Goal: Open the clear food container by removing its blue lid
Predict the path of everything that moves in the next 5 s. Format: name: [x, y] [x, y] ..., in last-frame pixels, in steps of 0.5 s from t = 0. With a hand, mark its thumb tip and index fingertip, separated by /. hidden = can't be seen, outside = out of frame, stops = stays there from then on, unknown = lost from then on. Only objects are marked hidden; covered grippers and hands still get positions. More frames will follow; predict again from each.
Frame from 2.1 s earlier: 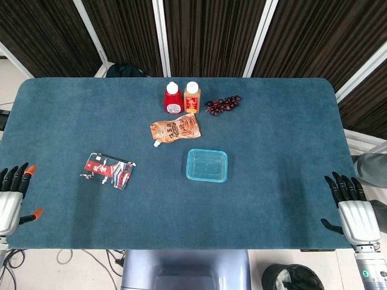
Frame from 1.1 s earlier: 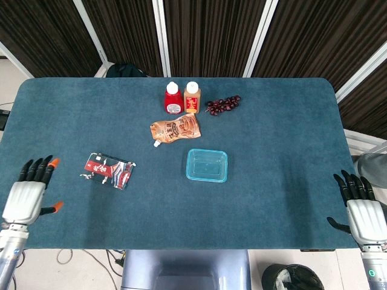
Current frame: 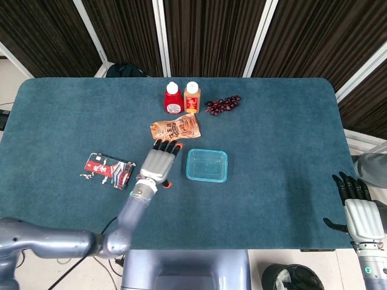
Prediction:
clear plastic food container: [207, 166] [207, 166] [207, 166] [210, 164] [212, 166] [207, 175] [206, 181] [212, 187] [213, 190] stops
translucent blue lid: [207, 166] [207, 166] [207, 166] [210, 164] [212, 166] [207, 175] [206, 181] [212, 187] [213, 190] stops
left robot hand: [171, 184]/[181, 145] [188, 184]/[199, 146] [197, 183]/[207, 145] [204, 182]/[213, 144] [204, 183]/[218, 146] [193, 190]/[215, 155] [192, 195]/[215, 161] [197, 201]/[221, 167] [201, 204]/[225, 170] stops
right robot hand: [323, 219]/[333, 175] [323, 219]/[334, 176] [323, 219]/[334, 176] [323, 220]/[335, 177] [324, 221]/[335, 178] [306, 225]/[311, 180] [266, 230]/[264, 188] [236, 225]/[236, 184] [229, 221]/[229, 179] [223, 219]/[224, 178] [223, 214]/[228, 173]

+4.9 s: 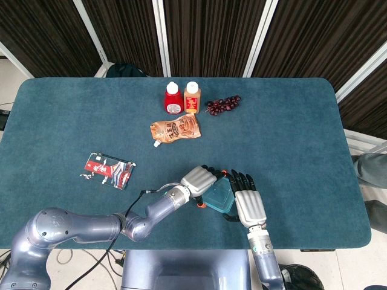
clear plastic food container: [214, 192] [215, 191] [218, 190] [219, 190] [219, 190] [218, 189] [217, 190] [221, 193] [222, 192] [220, 193] [217, 197]
translucent blue lid: [214, 192] [215, 191] [218, 190] [219, 190] [219, 189] stops
right robot hand: [223, 214]/[227, 174] [224, 212]/[229, 171] [230, 209]/[236, 168] [231, 210]/[237, 169] [229, 209]/[237, 168] [226, 206]/[236, 164] [223, 201]/[238, 160] [227, 205]/[238, 161] [228, 206]/[231, 175] [229, 199]/[231, 183] [231, 196]/[231, 187]

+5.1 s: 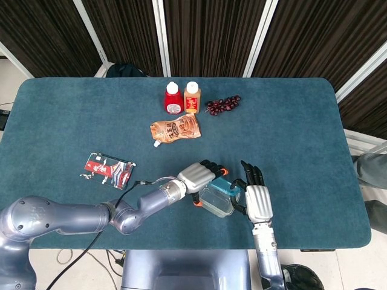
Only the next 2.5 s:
clear plastic food container: [216, 198] [215, 200] [210, 211] stops
translucent blue lid: [221, 186] [221, 182] [222, 184] [235, 173] [243, 161] [238, 152]
left robot hand: [200, 205]/[227, 172] [198, 197]/[225, 162] [192, 190]/[217, 152] [180, 180]/[201, 140] [161, 177]/[180, 134] [138, 185]/[154, 141]
right robot hand: [232, 196]/[232, 187] [233, 189]/[232, 183] [239, 179]/[235, 174] [244, 169]/[239, 165] [252, 159]/[251, 140] [246, 170]/[253, 133]

